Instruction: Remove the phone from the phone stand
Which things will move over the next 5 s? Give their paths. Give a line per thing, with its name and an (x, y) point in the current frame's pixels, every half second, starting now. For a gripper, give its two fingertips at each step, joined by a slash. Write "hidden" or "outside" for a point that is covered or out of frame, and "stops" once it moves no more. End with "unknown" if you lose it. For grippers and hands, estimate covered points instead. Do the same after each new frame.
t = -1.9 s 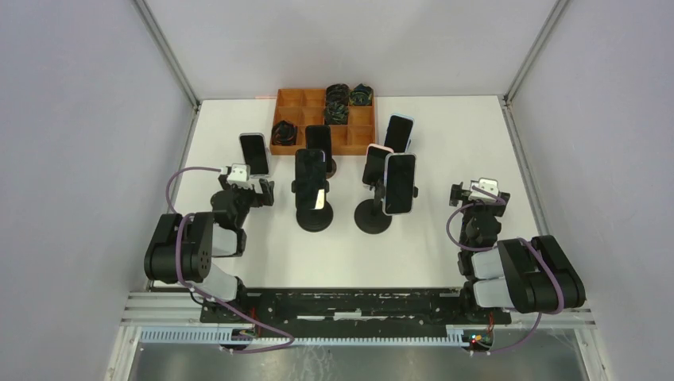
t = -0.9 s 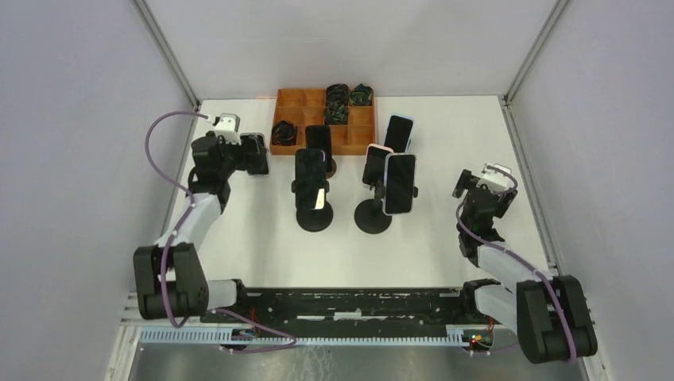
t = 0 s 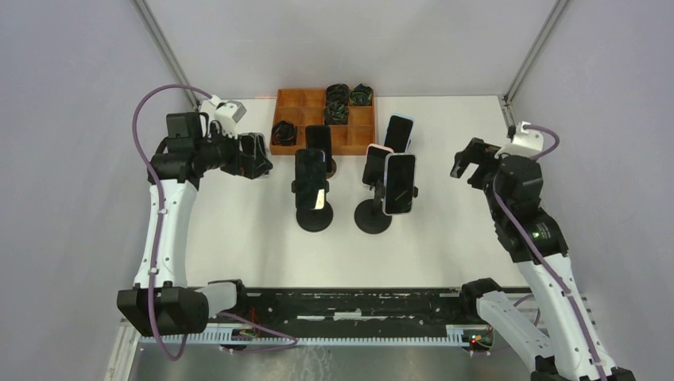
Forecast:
black phone: (310, 179) (310, 179) (310, 179) (310, 179) (310, 179) (306, 180) (299, 173) (291, 162) (283, 156) (285, 165) (286, 175)
black round-base phone stand: (313, 205) (313, 205) (313, 205) (313, 205) (313, 205) (311, 206) (304, 203) (288, 197) (270, 197) (274, 205) (277, 213)
robot's left gripper: (247, 157)/(271, 164) (252, 161)/(273, 172) (257, 161)/(275, 173) (258, 169)/(275, 182) (260, 179)/(274, 194) (267, 188)/(278, 202) (270, 190)/(279, 205) (276, 185)/(282, 207) (281, 191)/(283, 202) (283, 189)/(286, 207) (288, 195)/(288, 215)
robot's right gripper: (458, 153)/(493, 162) (365, 132)/(397, 118) (303, 166)/(326, 147) (311, 179)/(331, 162) (303, 177)/(316, 164) (302, 182)/(309, 176) (299, 174)/(301, 173) (287, 153)/(288, 152) (284, 154)/(284, 154) (294, 167)/(294, 166) (299, 177)/(298, 175)

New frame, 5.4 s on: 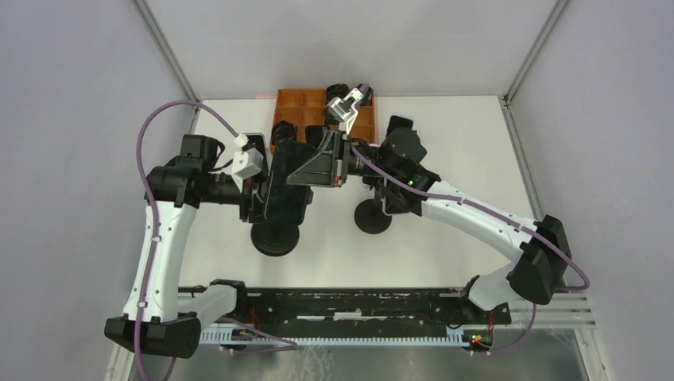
black phone: (288, 182) (292, 178) (295, 180) (298, 177) (302, 178) (302, 178) (333, 157) (393, 120) (442, 119) (456, 161) (439, 166)
black round-base phone stand: (280, 219) (282, 215) (283, 215) (285, 209) (282, 205) (283, 208) (281, 203) (274, 189) (273, 183) stops
robot's left gripper: (293, 202)/(293, 214) (295, 199)/(295, 206) (296, 197)/(296, 204) (299, 192)/(300, 199) (298, 190)/(299, 197) (298, 191)/(299, 197) (298, 195)/(300, 200) (292, 169)/(295, 175) (290, 163)/(293, 168) stops
robot's right gripper: (287, 177)/(286, 177) (286, 175)/(284, 170) (287, 174)/(287, 173) (290, 172)/(290, 171) (294, 173)/(295, 172) (294, 173)/(295, 172) (300, 192)/(298, 189) (387, 95)/(388, 95) (477, 70)/(481, 71) (453, 163)/(456, 164) (431, 160)/(434, 161)

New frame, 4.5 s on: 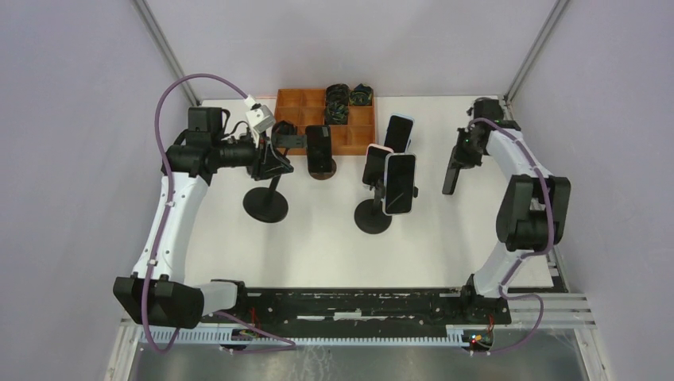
black phone: (453, 169) (438, 166) stops
black round-base phone stand: (273, 180) (273, 180) (273, 178) (273, 175) (264, 167) (236, 153) (219, 139) (219, 127) (224, 123) (227, 126) (231, 127)
robot's left gripper: (291, 163)/(294, 168) (291, 163)/(294, 168) (292, 163)/(294, 168) (292, 164)/(294, 169) (280, 147)/(284, 152) (226, 105)/(231, 108) (217, 123)/(224, 125) (213, 112)/(220, 112) (216, 104)/(222, 104) (219, 109)/(230, 109) (210, 113)/(235, 114)
robot's right gripper: (451, 165)/(454, 166) (431, 160)/(434, 161) (426, 160)/(430, 161) (415, 165)/(433, 166) (438, 154)/(467, 156) (437, 132)/(468, 134) (426, 135)/(457, 135) (418, 131)/(447, 131) (412, 131)/(439, 131) (406, 129)/(431, 128) (405, 132)/(430, 132)

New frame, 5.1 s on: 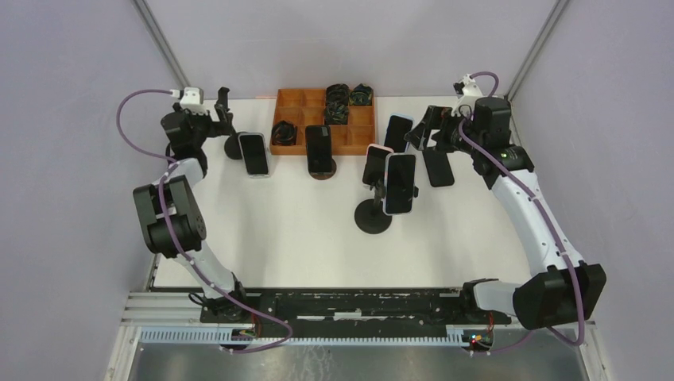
phone with silver edge: (399, 183) (399, 183) (399, 183) (392, 186) (374, 186) (353, 180) (339, 172) (322, 172) stops
black round-base phone stand: (380, 207) (380, 207) (380, 207) (378, 210) (371, 212) (348, 210) (324, 206) (310, 210) (310, 208) stops
robot's left gripper: (205, 112)/(230, 113) (201, 123)/(226, 124) (224, 144)/(242, 154) (250, 162)/(260, 177) (283, 167)/(288, 186) (291, 175)/(293, 196) (306, 183)/(302, 204) (315, 192)/(310, 207) (313, 194)/(312, 198) (314, 186)/(314, 191) (316, 187)/(316, 192)
robot's right gripper: (407, 135)/(432, 135) (416, 154)/(443, 149) (397, 176)/(414, 170) (385, 178)/(394, 173) (376, 180)/(377, 180) (351, 171)/(352, 171) (335, 165)/(335, 165) (321, 165)/(320, 164) stops

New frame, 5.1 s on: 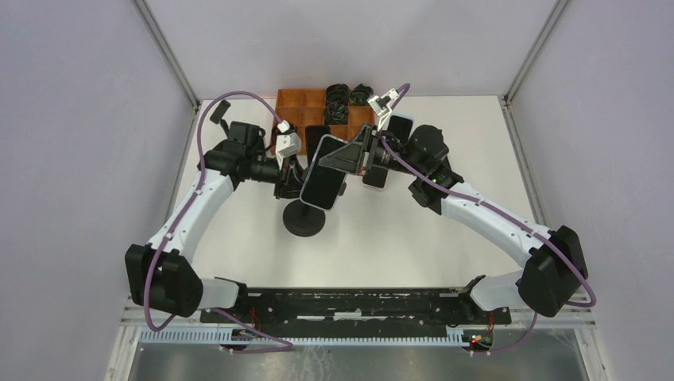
phone with silver edge: (325, 172) (332, 158) (340, 139) (354, 130) (388, 121) (443, 107) (470, 131) (464, 157) (458, 163) (463, 163) (468, 164)
black round-base phone stand: (311, 205) (331, 215) (353, 224) (386, 230) (419, 217) (419, 206) (408, 209) stops
robot's left gripper: (316, 188)/(317, 193) (317, 191)/(317, 196) (317, 199)/(317, 205) (305, 212)/(305, 212) (312, 187)/(315, 197) (308, 176)/(314, 191) (307, 166)/(314, 183) (309, 170)/(314, 185) (305, 170)/(311, 185) stops
robot's right gripper: (319, 161)/(319, 161) (317, 165)/(318, 164) (322, 158)/(323, 158) (353, 115)/(353, 113) (387, 109)/(388, 109) (450, 86)/(453, 86) (471, 118)/(474, 118) (460, 148)/(463, 148) (455, 155)/(458, 155) (455, 157)/(471, 157) (458, 145)/(487, 145)

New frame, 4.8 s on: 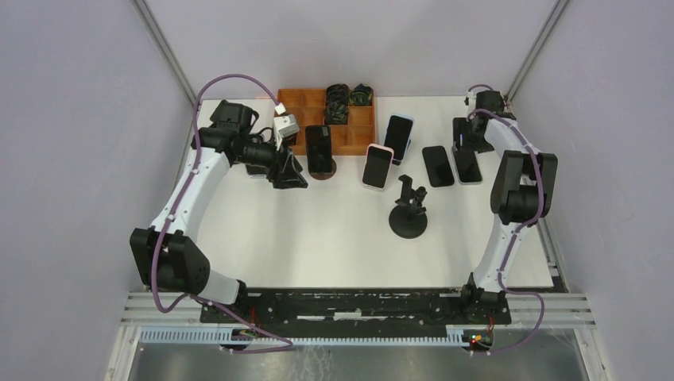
black round-base phone stand: (409, 208) (409, 208) (409, 208) (409, 208) (407, 207) (410, 196) (419, 162) (434, 120) (434, 106) (426, 106) (426, 105)
robot's left gripper: (303, 170)/(308, 184) (289, 152)/(298, 169) (268, 145)/(282, 157) (266, 144)/(281, 156) (265, 143)/(280, 155) (262, 141)/(278, 153) stops
robot's right gripper: (457, 152)/(480, 151) (451, 138)/(480, 141) (432, 194)/(460, 191) (417, 207)/(441, 198) (410, 203)/(420, 198) (411, 196)/(418, 193) (423, 147)/(431, 145) (444, 106)/(453, 105) (436, 93)/(444, 93) (428, 95)/(435, 94) (429, 95)/(436, 95)

